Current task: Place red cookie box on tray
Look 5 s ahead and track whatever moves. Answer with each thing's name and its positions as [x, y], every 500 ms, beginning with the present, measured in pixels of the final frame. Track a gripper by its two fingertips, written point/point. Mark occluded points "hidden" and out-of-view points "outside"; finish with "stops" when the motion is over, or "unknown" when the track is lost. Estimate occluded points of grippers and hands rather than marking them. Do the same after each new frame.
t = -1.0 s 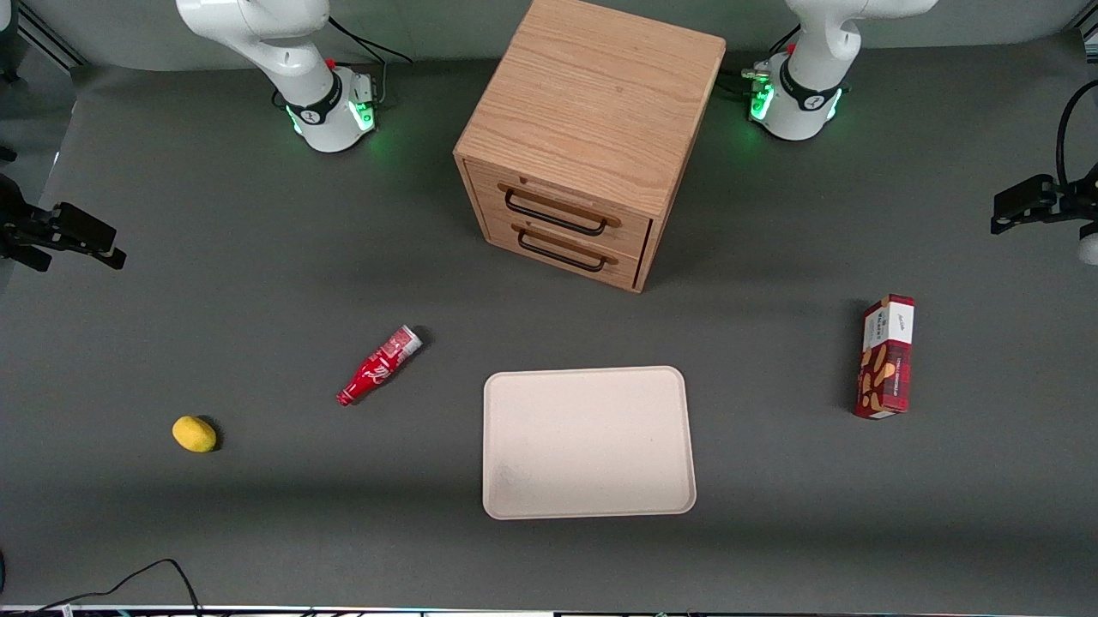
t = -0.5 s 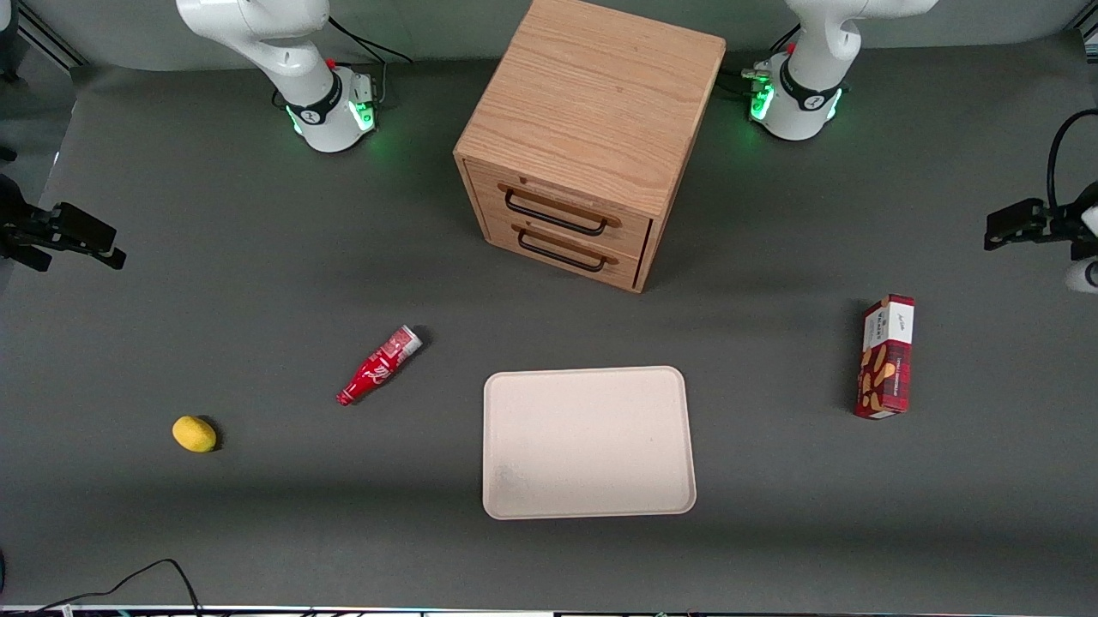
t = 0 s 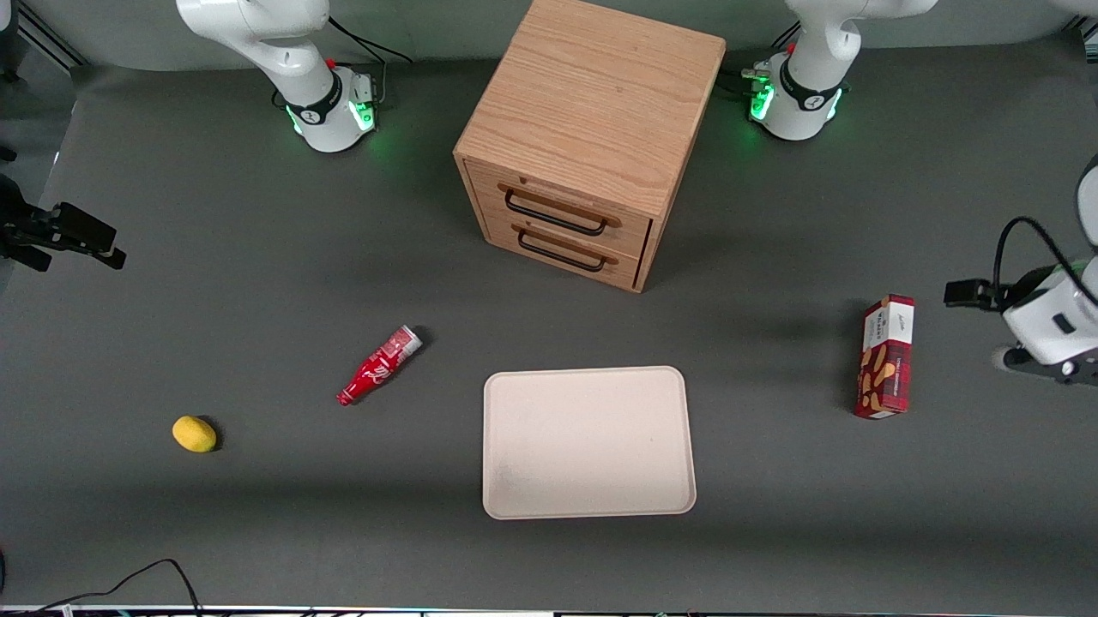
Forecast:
red cookie box: [885, 357] [885, 357] [885, 357] [885, 357] [886, 357] [887, 358] [905, 347] [933, 325] [910, 327] [809, 368] [708, 408]
gripper: [953, 299]/[1023, 310] [933, 338]/[993, 348] [890, 359]/[943, 368] [873, 363]/[921, 372] [877, 368]/[899, 372] [880, 369]/[896, 372] [889, 363]/[905, 368] [938, 326]/[958, 333] [871, 330]/[892, 336] [707, 397]/[726, 399] [658, 432]/[676, 432]

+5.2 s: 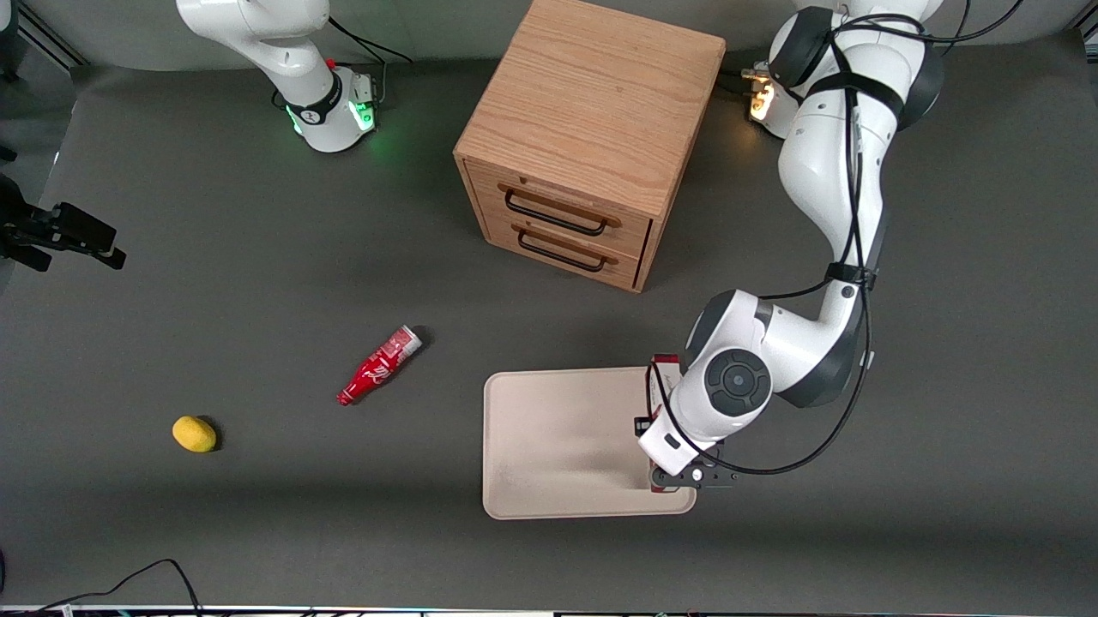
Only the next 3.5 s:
gripper: [658, 437]/[675, 437] [657, 447]/[682, 447] [643, 448]/[694, 448] [657, 429]/[710, 428] [738, 402]/[801, 408] [874, 363]/[942, 375] [966, 301]/[1039, 311] [961, 283]/[1033, 294]

